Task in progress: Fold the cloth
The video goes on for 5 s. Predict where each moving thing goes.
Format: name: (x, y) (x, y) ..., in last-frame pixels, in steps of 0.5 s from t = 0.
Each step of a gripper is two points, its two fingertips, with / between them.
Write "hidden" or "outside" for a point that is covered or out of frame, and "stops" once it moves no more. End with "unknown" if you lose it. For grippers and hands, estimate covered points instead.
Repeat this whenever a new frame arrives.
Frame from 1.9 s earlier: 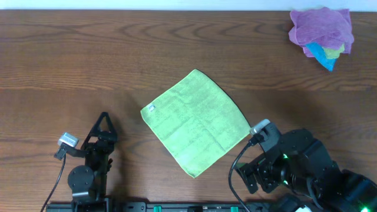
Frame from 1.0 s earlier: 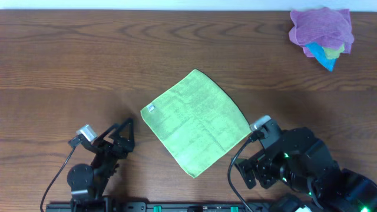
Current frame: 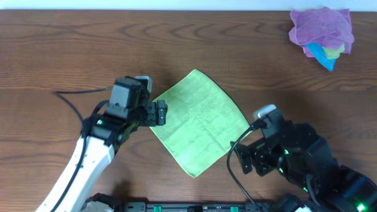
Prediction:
green cloth with white tag: (196, 122) (196, 122) (196, 122) (196, 122) (196, 122) (194, 123) (189, 124) stops
robot's left gripper: (143, 104)/(168, 106) (141, 115)/(157, 117) (149, 119)/(150, 119) (154, 116)/(155, 116) (153, 114)/(153, 114) (153, 115)/(153, 115) (143, 119)/(144, 120) (139, 127)/(139, 127) stops
robot's right gripper: (232, 142)/(264, 125) (236, 126)/(269, 116) (232, 123)/(264, 114) (232, 123)/(264, 114) (232, 128)/(262, 119) (227, 129)/(255, 120) (225, 129)/(253, 120) (222, 136)/(247, 130) (221, 137)/(240, 139) (221, 137)/(238, 141) (219, 131)/(236, 138)

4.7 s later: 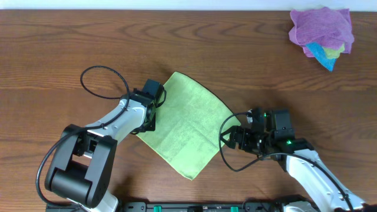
robot's left gripper: (139, 127)/(140, 127) (139, 127)/(140, 127) (139, 127)/(140, 127) (140, 127)/(140, 127) (142, 132)/(143, 132) (143, 140)/(143, 140) (147, 126)/(148, 126) (147, 115)/(147, 115) (148, 117)/(149, 117) (149, 119)/(150, 119) (148, 124)/(148, 124)
robot's right gripper: (220, 136)/(237, 142) (219, 129)/(234, 137) (216, 114)/(231, 121) (221, 85)/(236, 91) (218, 77)/(230, 81) (219, 82)/(228, 86) (217, 95)/(228, 98) (221, 106)/(221, 106) (224, 108)/(224, 108) (227, 104)/(227, 104) (229, 104)/(229, 104)

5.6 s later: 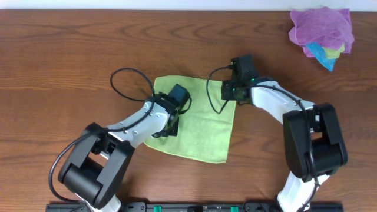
robot's left gripper: (164, 132)/(165, 132) (166, 132)/(166, 132) (174, 114)/(175, 114) (163, 94)/(164, 94) (153, 93)/(153, 93) (148, 116)/(149, 116) (142, 139)/(142, 139) (143, 142)/(145, 142) (148, 141)/(152, 140) stops
robot's right gripper: (229, 92)/(229, 92) (232, 90)/(232, 90) (227, 78)/(235, 78) (228, 95)/(237, 94) (230, 129)/(240, 128) (235, 149)/(247, 149) (231, 152)/(242, 151) (226, 161)/(237, 161) (224, 161)/(235, 162) (223, 158)/(233, 159) (222, 159)/(231, 163)

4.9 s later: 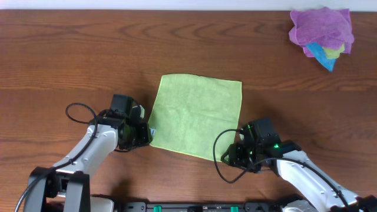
green cloth with white tag: (196, 117) (196, 117) (196, 117) (196, 117) (198, 112) (200, 106) (201, 101) (202, 97) (202, 95) stops
robot's left gripper: (148, 140)/(153, 139) (148, 138)/(152, 137) (150, 138)/(151, 138) (153, 134)/(153, 134) (160, 106)/(160, 106) (165, 100)/(166, 100) (166, 91)/(166, 91) (164, 83)/(165, 83) (168, 76)/(168, 76) (169, 67)/(169, 67) (167, 76)/(167, 76)
robot's right gripper: (222, 159)/(231, 163) (222, 157)/(229, 160) (224, 157)/(224, 158) (226, 159)/(226, 159) (230, 136)/(230, 136) (239, 128)/(239, 128) (238, 110)/(238, 110) (244, 93)/(244, 93) (246, 89)/(246, 89) (244, 78)/(244, 78) (242, 86)/(242, 86)

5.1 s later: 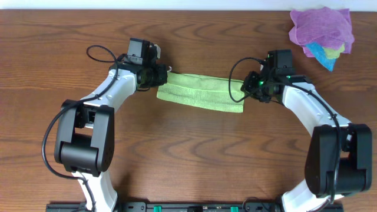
robot's left gripper: (167, 77)/(168, 77) (166, 80)/(166, 80) (161, 81)/(167, 81) (166, 72)/(167, 72) (169, 78)/(169, 78) (170, 87)/(171, 87) stops
robot's right gripper: (243, 88)/(243, 88) (244, 92)/(244, 92) (237, 89)/(252, 97) (238, 93)/(254, 100) (244, 96)/(260, 103) (244, 96)/(260, 103) (246, 96)/(262, 103) (239, 95)/(252, 103) (236, 94)/(248, 101) (234, 95)/(238, 98) (237, 97)/(237, 97)

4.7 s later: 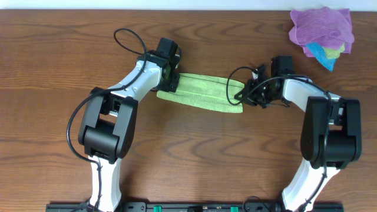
green cloth with white tag: (201, 92) (196, 90) (191, 88) (189, 87) (189, 87) (187, 87) (183, 87) stops
robot's left gripper: (170, 86)/(171, 86) (170, 87)/(171, 87) (171, 87)/(171, 87) (175, 89)/(175, 89) (167, 74)/(168, 74) (134, 58)/(134, 58) (128, 59)/(129, 59) (128, 59)/(129, 59) (128, 59)/(129, 59) (128, 59)/(129, 59) (125, 63)/(125, 63)
robot's right gripper: (236, 98)/(236, 98) (237, 91)/(237, 91) (205, 84)/(205, 84) (198, 83)/(198, 83) (199, 82)/(199, 82) (188, 78)/(188, 78) (177, 84)/(177, 84) (172, 86)/(172, 86) (169, 82)/(169, 82) (157, 82)/(175, 84) (168, 80)/(185, 86)

